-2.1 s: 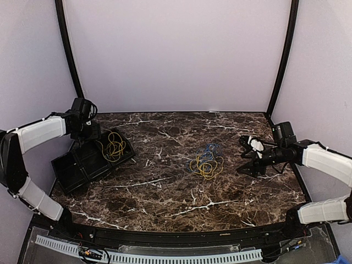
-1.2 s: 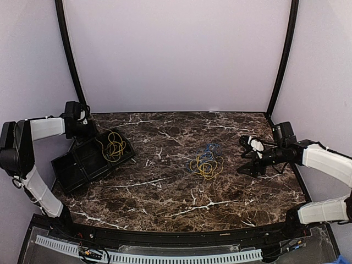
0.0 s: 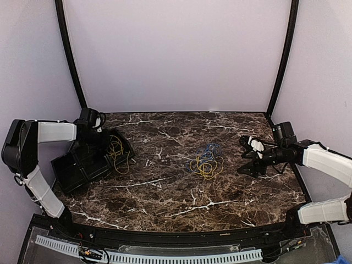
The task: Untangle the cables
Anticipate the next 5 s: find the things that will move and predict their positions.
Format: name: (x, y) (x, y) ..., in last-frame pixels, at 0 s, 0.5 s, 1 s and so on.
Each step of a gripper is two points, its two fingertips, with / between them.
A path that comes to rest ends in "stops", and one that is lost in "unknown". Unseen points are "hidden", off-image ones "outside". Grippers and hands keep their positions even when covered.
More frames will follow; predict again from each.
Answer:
yellow cable: (117, 152) (115, 151) (115, 151) (115, 151) (115, 150) (115, 148) (115, 146) stops
robot's left gripper: (109, 143)/(110, 142) (97, 130)/(105, 128) (110, 166)/(120, 164) (114, 174)/(121, 172) (119, 162)/(120, 162) (116, 144)/(116, 144) (110, 148)/(110, 148) (103, 139)/(103, 139) (110, 133)/(110, 133) (115, 127)/(115, 127) (105, 136)/(105, 136)

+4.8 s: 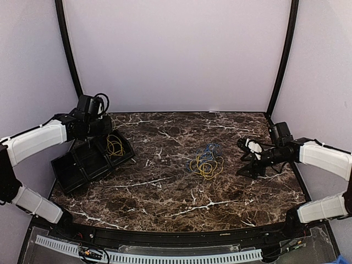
robot's left gripper: (108, 126)/(108, 126) (101, 141)/(101, 141) (104, 146)/(104, 146) (114, 145)/(115, 145) (94, 127)/(108, 126) (88, 133)/(100, 130) (93, 127)/(100, 124) (95, 127)/(98, 126) (100, 132)/(100, 132) (107, 140)/(107, 140) (101, 142)/(101, 142)

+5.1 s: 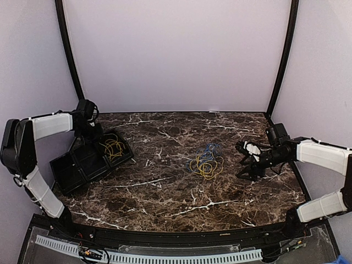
robot's left gripper: (99, 140)/(100, 140) (93, 137)/(100, 134) (124, 111)/(133, 110) (164, 154)/(172, 156) (166, 160)/(174, 162) (166, 162)/(174, 163) (167, 164)/(175, 165) (172, 165)/(179, 167) (192, 167)/(200, 167) (195, 170)/(200, 169) (199, 168)/(200, 168)
robot's right gripper: (238, 176)/(241, 163) (237, 176)/(241, 164) (225, 162)/(228, 150) (216, 169)/(219, 162) (210, 177)/(211, 170) (211, 171)/(213, 164) (208, 167)/(210, 164) (215, 155)/(215, 155) (217, 162)/(218, 159) (218, 166)/(219, 163) (217, 166)/(219, 162)

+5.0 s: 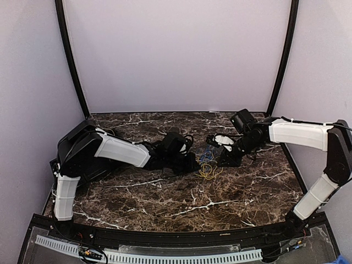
yellow cable: (206, 167) (207, 160) (197, 143) (186, 96) (169, 69) (168, 104) (159, 113) (151, 110) (131, 82) (104, 59) (111, 97)
yellow cable: (208, 169) (208, 170) (196, 166) (188, 170) stops
blue cable bundle: (206, 156) (205, 165) (199, 160) (201, 156) (199, 153) (194, 162) (194, 164) (195, 164) (196, 163) stops
robot's left gripper: (199, 169)/(200, 168) (200, 146)/(200, 147) (191, 122)/(192, 122) (182, 54)/(182, 54) (152, 17)/(152, 17) (162, 77)/(162, 77) (142, 77)/(142, 77) (138, 77)/(139, 77) (125, 40)/(126, 39) (106, 37)/(106, 37) (121, 91)/(122, 91)
robot's right gripper: (217, 166)/(219, 162) (213, 157)/(215, 142) (198, 155)/(198, 152) (211, 157)/(211, 156) (227, 150)/(229, 148) (203, 151)/(205, 139) (184, 169)/(185, 156) (169, 164)/(170, 154) (181, 156)/(181, 156) (200, 153)/(202, 148) (218, 148)/(224, 132)

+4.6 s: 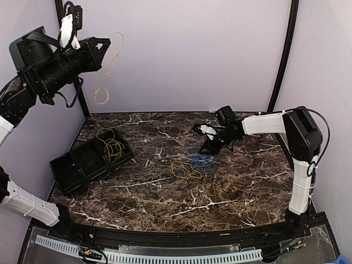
yellow cable: (108, 69) (112, 102) (115, 131) (112, 136) (123, 120) (122, 108) (112, 137) (113, 143) (114, 146) (113, 147) (111, 145)
robot's left gripper: (109, 41)/(110, 41) (121, 91)/(121, 91) (113, 103)/(113, 103) (104, 114)/(105, 114) (117, 99)/(117, 99) (113, 87)/(113, 87) (109, 114)/(109, 114) (110, 130)/(110, 130) (109, 147)/(110, 147) (107, 143)/(112, 142) (111, 130)/(119, 129)
robot's right gripper: (200, 152)/(203, 147) (220, 150)/(226, 134) (228, 160)/(234, 142) (229, 159)/(235, 141) (228, 160)/(235, 142) (228, 161)/(234, 143) (228, 162)/(234, 143) (228, 162)/(234, 143) (228, 163)/(233, 145) (228, 164)/(233, 145) (222, 161)/(226, 144)

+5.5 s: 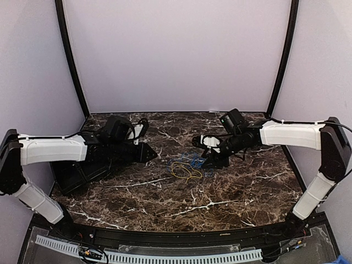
yellow cable: (185, 171) (185, 171) (175, 149) (163, 120) (150, 92) (130, 112) (111, 143) (112, 147) stops
blue cable bundle: (195, 164) (195, 164) (194, 162) (191, 160) (189, 157) (193, 158) (197, 158) stops
robot's left gripper: (152, 155)/(156, 155) (167, 165)/(172, 164) (173, 166)/(176, 165) (172, 151)/(172, 151) (146, 93)/(147, 93) (116, 97)/(117, 97) (98, 125)/(98, 125) (103, 136)/(103, 136) (111, 141)/(111, 141) (103, 126)/(112, 125) (157, 135)/(164, 137)
robot's right gripper: (202, 167)/(203, 157) (202, 174)/(203, 165) (203, 175)/(204, 166) (202, 175)/(204, 167) (198, 168)/(200, 163) (205, 171)/(208, 162) (213, 164)/(216, 153) (213, 167)/(215, 156) stops

